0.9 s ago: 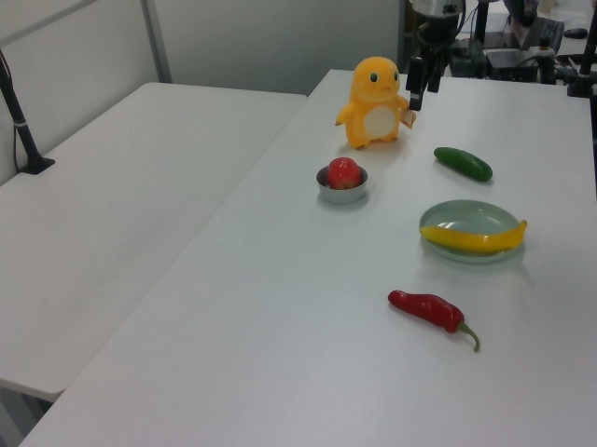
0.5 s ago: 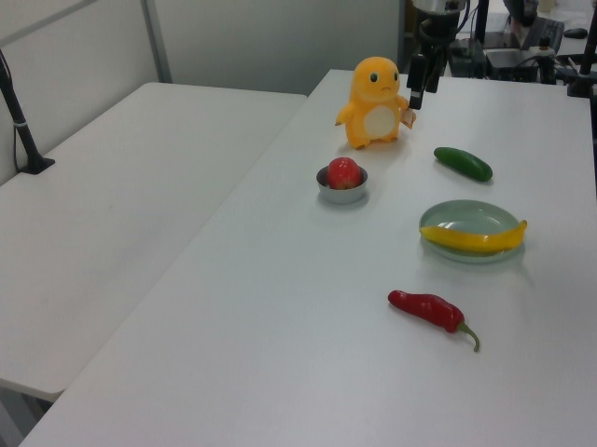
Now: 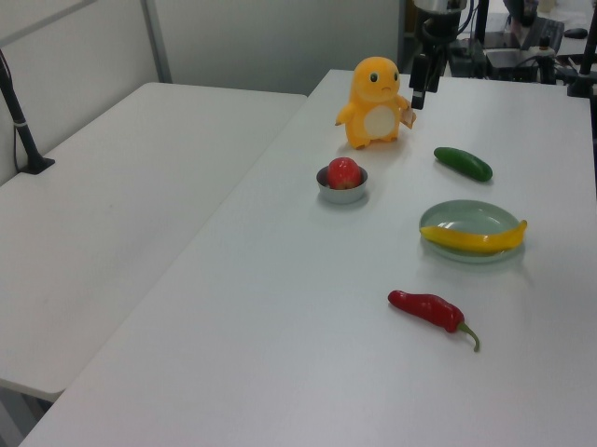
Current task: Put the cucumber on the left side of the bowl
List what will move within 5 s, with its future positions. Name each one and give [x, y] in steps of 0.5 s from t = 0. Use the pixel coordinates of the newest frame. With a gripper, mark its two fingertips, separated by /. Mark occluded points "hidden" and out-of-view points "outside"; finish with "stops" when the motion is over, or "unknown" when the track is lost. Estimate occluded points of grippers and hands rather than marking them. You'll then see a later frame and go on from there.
green cucumber: [463, 163] [463, 163] [463, 163] [463, 163] [463, 163] [463, 163] [463, 163] [463, 163] [468, 160] [463, 155] [417, 136]
gripper: [431, 92]/[417, 108] [432, 97]/[418, 113] [452, 112]/[434, 127] [492, 105]/[470, 119] [487, 114]/[465, 128] [486, 128]/[465, 143] [476, 141]/[456, 157] [474, 152]/[455, 168] [468, 160]/[458, 168] [464, 156]/[454, 164] [417, 137]/[406, 143]

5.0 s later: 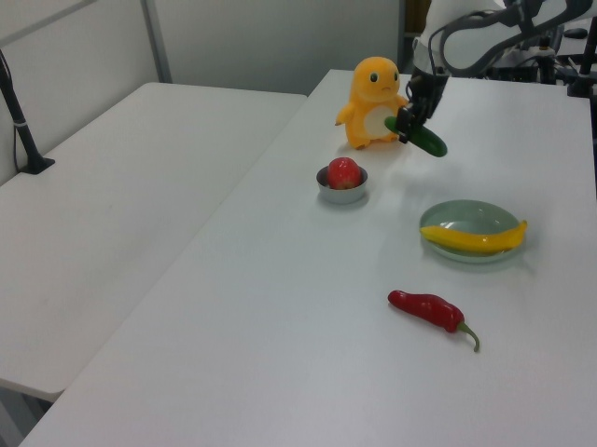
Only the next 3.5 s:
green cucumber: [416, 136] [367, 130] [335, 176] [337, 190] [333, 209] stops
gripper: [416, 137]/[405, 143] [360, 128]/[351, 134] [327, 177]/[320, 185] [330, 187]/[323, 196] [337, 187]/[326, 202] [337, 179]/[323, 197] [348, 152]/[332, 169] [409, 111]/[395, 129]

